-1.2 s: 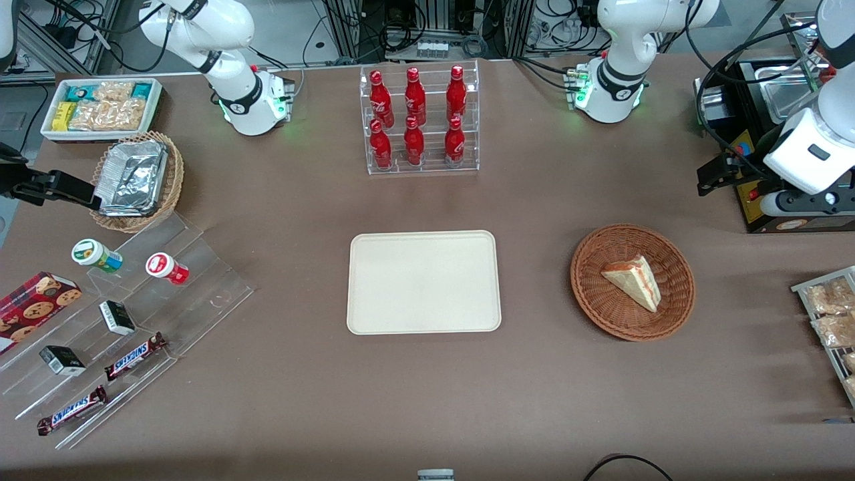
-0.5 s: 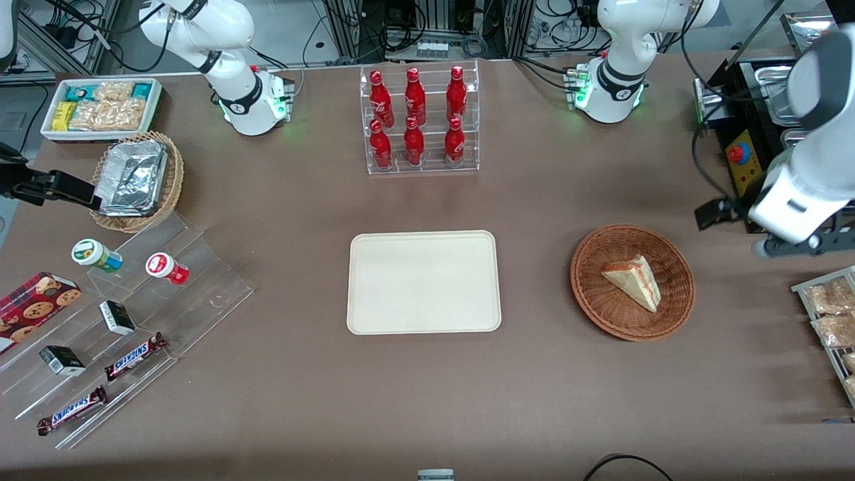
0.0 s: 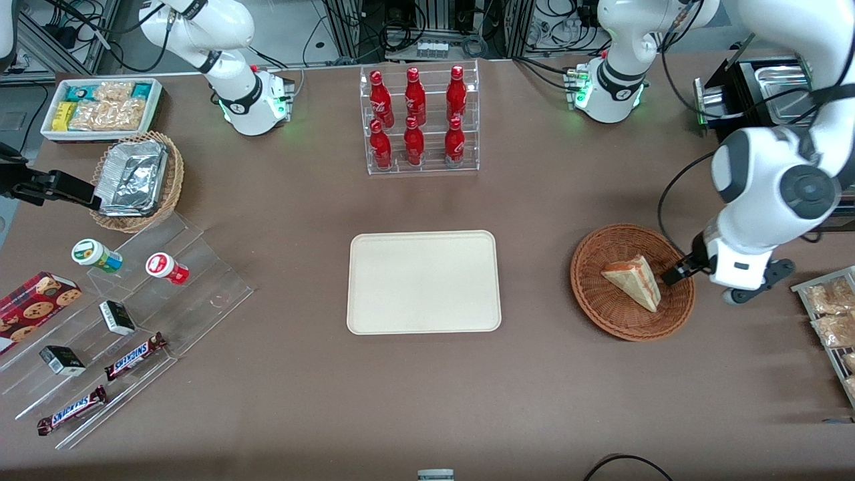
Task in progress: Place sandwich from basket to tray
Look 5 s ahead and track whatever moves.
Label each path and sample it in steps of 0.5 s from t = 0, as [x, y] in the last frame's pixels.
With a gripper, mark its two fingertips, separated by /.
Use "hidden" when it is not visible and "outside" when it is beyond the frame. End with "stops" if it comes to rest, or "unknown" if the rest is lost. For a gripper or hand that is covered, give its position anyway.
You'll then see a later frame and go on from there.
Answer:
wedge sandwich: [635, 282] [635, 282] [635, 282] [635, 282] [634, 282] [630, 287] [585, 280] [540, 274] [467, 276] [430, 281] [426, 283]
gripper: [668, 280]/[701, 259] [649, 289]/[669, 261] [635, 284]/[654, 256] [630, 281]/[649, 254] [630, 282]/[642, 260] [627, 280]/[631, 274] [622, 259]/[627, 253] [547, 246]/[554, 242] [462, 251]/[468, 249] [423, 263]/[429, 262] [425, 270]/[431, 269]

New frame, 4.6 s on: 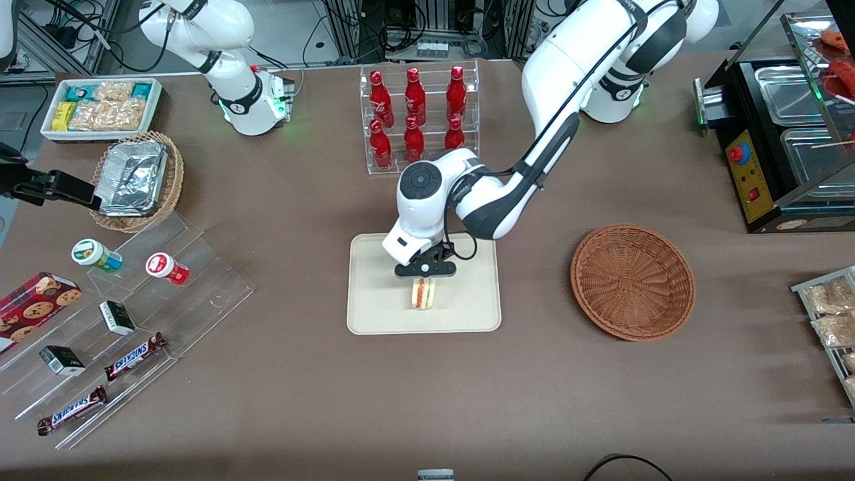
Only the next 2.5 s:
gripper: [422, 266]/[428, 266] [424, 270]/[432, 269] [415, 274]/[447, 269] [476, 261]/[520, 246] [567, 233]/[618, 223] [684, 205]/[743, 205]

